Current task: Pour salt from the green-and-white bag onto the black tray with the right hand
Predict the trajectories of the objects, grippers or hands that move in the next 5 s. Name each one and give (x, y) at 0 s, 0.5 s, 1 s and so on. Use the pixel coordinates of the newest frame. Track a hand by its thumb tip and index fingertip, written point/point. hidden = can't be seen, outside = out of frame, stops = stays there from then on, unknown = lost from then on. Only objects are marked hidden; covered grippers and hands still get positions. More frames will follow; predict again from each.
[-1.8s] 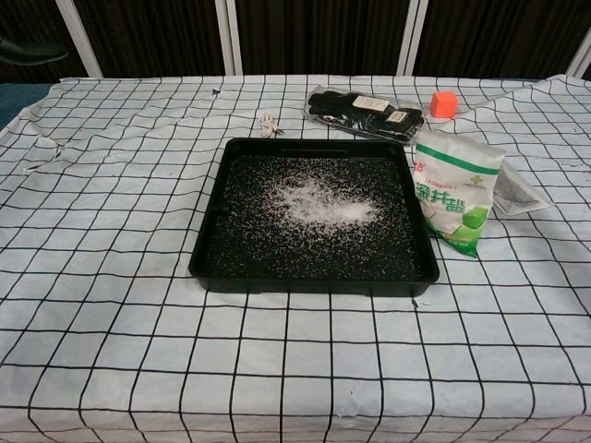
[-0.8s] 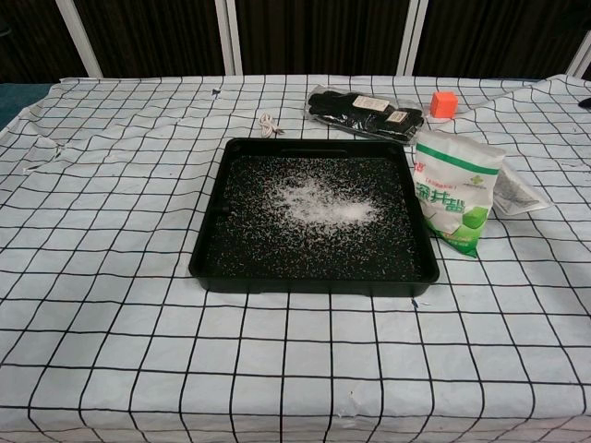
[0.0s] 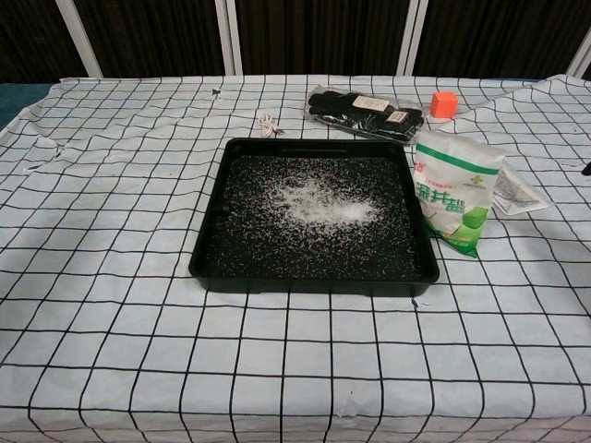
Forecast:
green-and-white salt bag: (455, 189) (455, 189) (455, 189) (455, 189) (455, 189) (467, 181) (475, 166) (511, 131) (496, 123) (482, 122) (481, 132)
right robot hand: (589, 235)/(583, 173) (527, 248)/(519, 181) (465, 209)/(475, 147) (444, 213)/(456, 155) (433, 216)/(448, 162) (441, 201)/(459, 164) (446, 183)/(467, 147) (483, 153)/(502, 116) (487, 151)/(485, 104) (482, 149)/(463, 103) (486, 156)/(446, 114)

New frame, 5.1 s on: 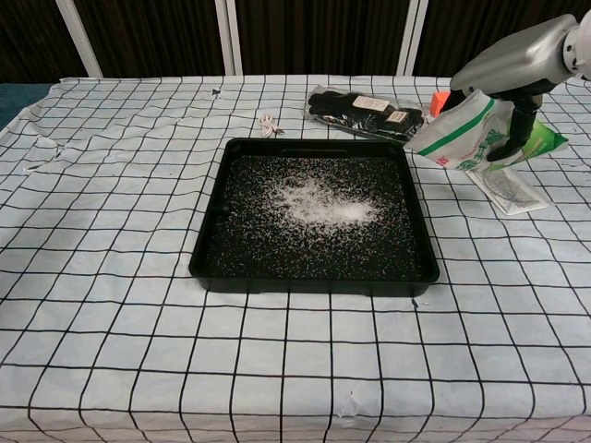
green-and-white salt bag: (481, 135) (473, 136) (450, 134) (439, 136) (418, 134) (415, 120) (453, 117) (490, 133) (499, 158) (484, 173) (469, 178)
right robot hand: (488, 158)/(443, 117) (480, 153)/(429, 121) (460, 146)/(406, 122) (448, 148)/(396, 125) (423, 153)/(387, 114) (412, 146)/(401, 97) (438, 141)/(445, 95) (469, 151)/(483, 110) (478, 173)/(493, 133) (463, 186)/(477, 147) (449, 190)/(463, 150)

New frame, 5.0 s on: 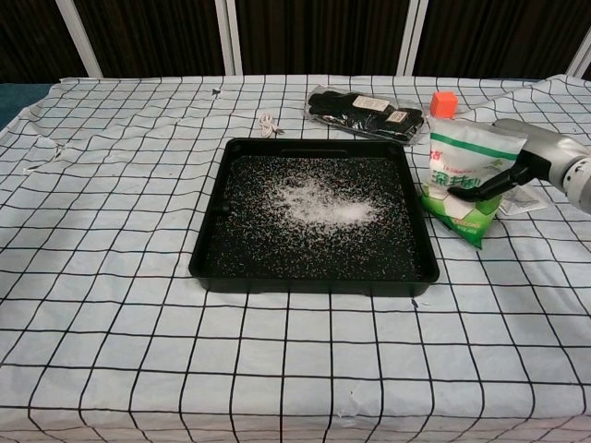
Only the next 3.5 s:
green-and-white salt bag: (469, 178) (470, 182) (469, 183) (459, 188) stops
right robot hand: (449, 190)/(463, 150) (455, 206)/(466, 155) (466, 212)/(474, 152) (470, 221)/(474, 152) (494, 218)/(483, 149) (513, 220)/(493, 150) outside outside

